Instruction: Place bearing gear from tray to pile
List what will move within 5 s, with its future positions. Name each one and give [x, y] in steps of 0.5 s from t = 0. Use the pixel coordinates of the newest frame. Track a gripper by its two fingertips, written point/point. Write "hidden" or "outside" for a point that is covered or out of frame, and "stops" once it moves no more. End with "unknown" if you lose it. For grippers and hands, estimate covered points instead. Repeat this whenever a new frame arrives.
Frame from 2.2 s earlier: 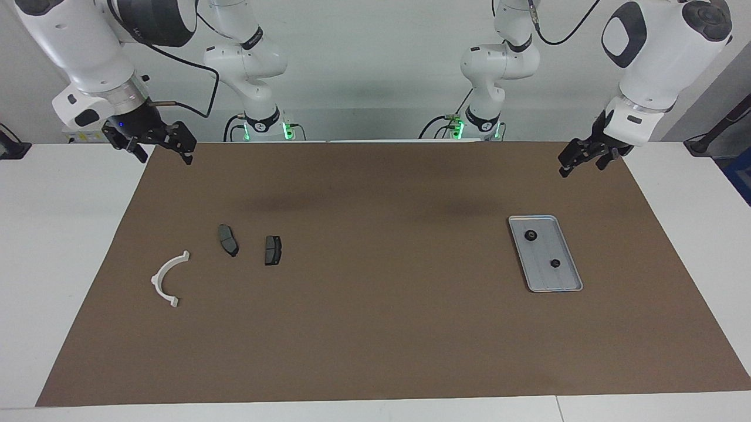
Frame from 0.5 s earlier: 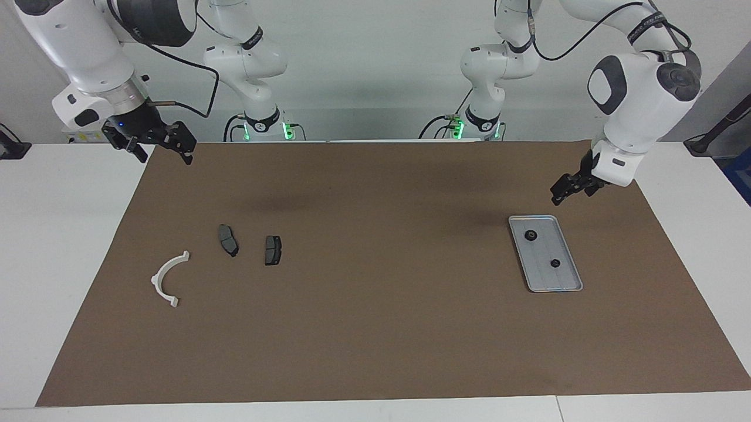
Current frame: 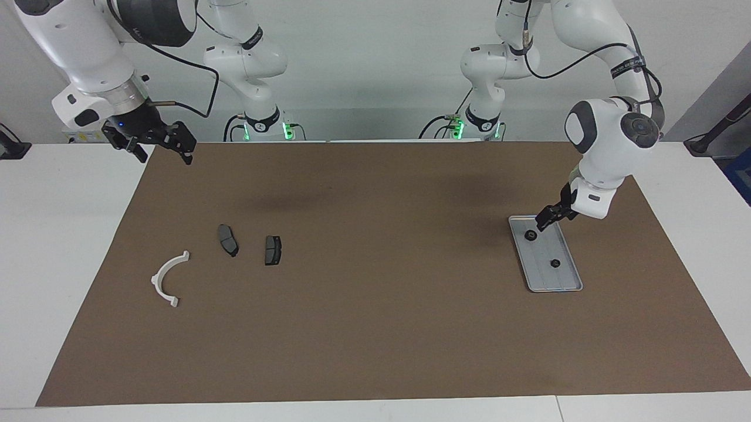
larger black bearing gear: [530, 236] [530, 236] [530, 236] [530, 236] [530, 236] [530, 236] [532, 236] [508, 237] [457, 242] [399, 248] [385, 252]
robot's left gripper: [543, 229]/[570, 218] [529, 234]/[553, 224] [526, 236]/[549, 226] [524, 239]/[546, 230] [524, 240]/[545, 232] [528, 240]/[540, 235] [530, 239]/[539, 236] [518, 242]/[527, 236] [454, 243]/[461, 235] [395, 254]/[403, 246] [389, 257]/[396, 250]

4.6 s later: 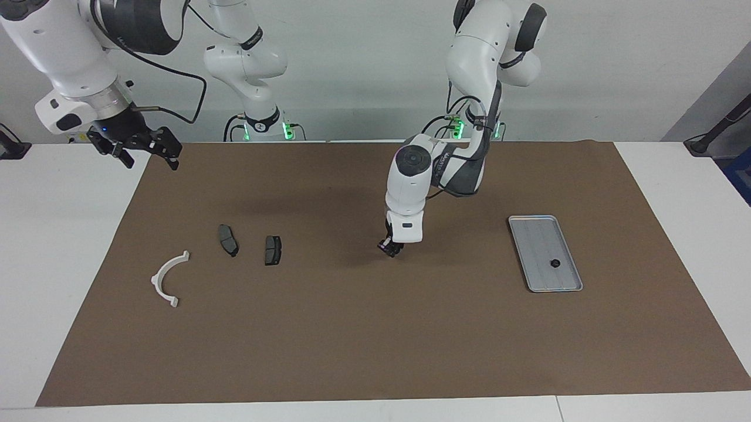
robot's left gripper: [392, 255]/[400, 247] [388, 257]/[396, 250] [385, 256]/[392, 249] [382, 259]/[395, 245] [403, 261]/[421, 237] [466, 258]/[485, 235] [518, 258]/[542, 244] [557, 258]/[582, 249] [567, 261]/[585, 256] [558, 267]/[576, 262] [555, 267]/[572, 262]
robot's right gripper: [133, 165]/[174, 166] [135, 167]/[177, 168] [137, 175]/[178, 177] [143, 193]/[184, 194] [143, 196]/[184, 197] [152, 198]/[194, 198] [217, 241]/[259, 240] [316, 258]/[354, 257] [369, 248]/[404, 245] stops

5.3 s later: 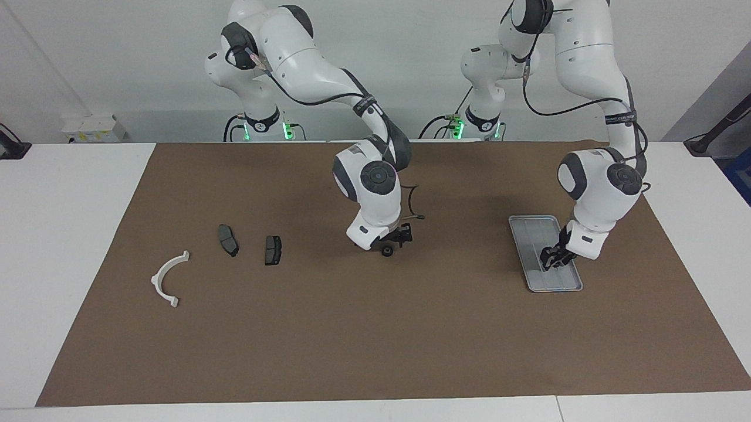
larger black bearing gear: [387, 251] [387, 251] [387, 251] [387, 251] [387, 251] [390, 250] [372, 260] [297, 272] [221, 279] [198, 278] [201, 278]
smaller black bearing gear: [555, 263] [555, 263] [555, 263] [555, 263] [555, 263] [543, 264] [503, 257] [446, 249] [409, 248] [396, 249] [388, 248]
robot's left gripper: [549, 268]/[566, 262] [547, 266]/[564, 261] [548, 268]/[565, 262] [550, 267]/[563, 263] [553, 267]/[560, 264] [544, 267]/[550, 264] [506, 260]/[512, 255] [450, 251]/[455, 246] [408, 253]/[413, 248] [401, 254]/[406, 250] [394, 254]/[399, 249]
robot's right gripper: [369, 248]/[400, 246] [381, 245]/[412, 241] [377, 249]/[408, 245] [375, 251]/[405, 248] [379, 252]/[402, 250] [385, 251]/[396, 250] [371, 260]/[384, 259] [290, 275]/[304, 274] [207, 279]/[222, 276] [188, 281]/[203, 277] [196, 278]/[210, 275]

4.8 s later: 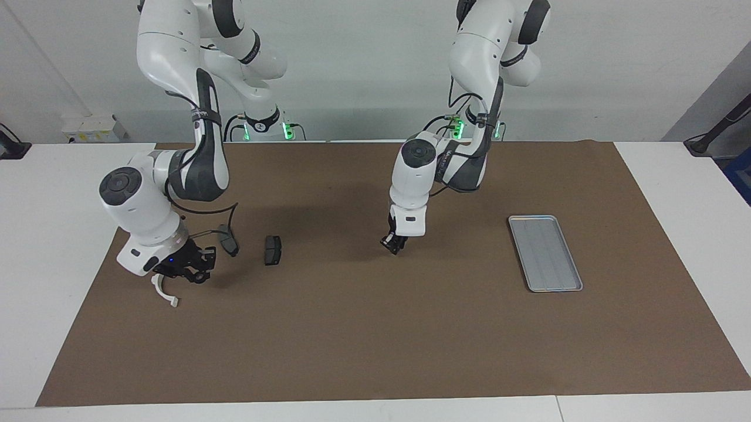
robot's left gripper: [395, 253]/[400, 248] [393, 254]/[398, 250] [389, 253]/[394, 248] [387, 255]/[403, 239] [424, 257]/[442, 234] [494, 240]/[515, 218] [516, 230]/[539, 211] [559, 192]/[585, 177] [561, 176]/[589, 163] stops
robot's right gripper: [193, 279]/[207, 276] [197, 279]/[210, 276] [200, 280]/[214, 277] [203, 283]/[216, 280] [195, 280]/[227, 272] [226, 252]/[265, 245] [315, 227]/[352, 225] [354, 227]/[389, 225] [375, 232]/[407, 230] [375, 243]/[407, 241] [374, 247]/[405, 245]

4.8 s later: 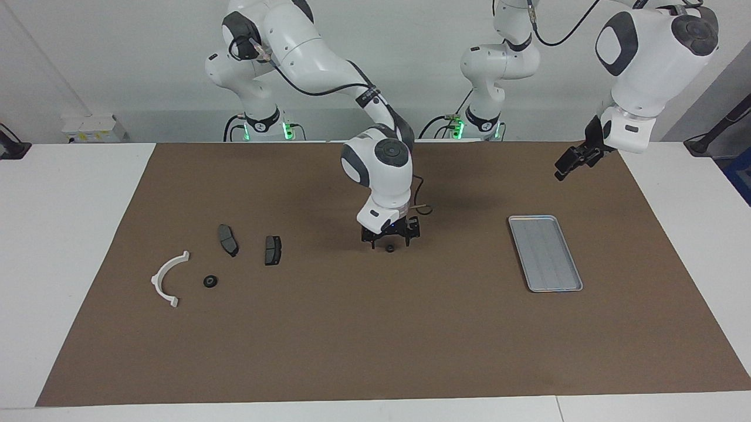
smaller black bearing gear: [390, 249] [390, 249] [390, 249] [390, 249] [390, 249] [389, 249] [387, 250] [320, 258] [248, 267] [204, 273] [221, 282]
robot's right gripper: [375, 247]/[406, 244] [373, 248]/[404, 246] [378, 250]/[403, 247] [378, 250]/[402, 247] [379, 250]/[401, 248] [384, 251]/[394, 250] [384, 251]/[392, 251] [341, 271]/[351, 271] [244, 267]/[254, 265] [203, 273]/[213, 271] [218, 285]/[228, 283]

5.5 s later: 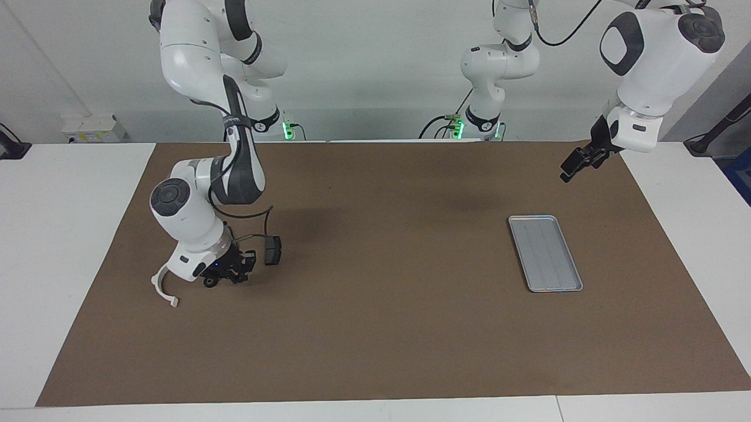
robot's left gripper: [567, 179]/[595, 165] [567, 179]/[595, 165] [567, 179]/[595, 165] [567, 179]/[595, 165] [567, 179]/[594, 165] [567, 179]/[594, 165] [566, 179]/[594, 165] [571, 169]/[599, 156] [565, 163]/[595, 151] stops
robot's right gripper: [237, 280]/[245, 278] [236, 280]/[244, 278] [225, 277]/[252, 271] [194, 239]/[233, 233] [171, 166]/[214, 162] [163, 163]/[205, 161] [154, 154]/[197, 153] [150, 156]/[193, 155] [142, 155]/[185, 155] stops

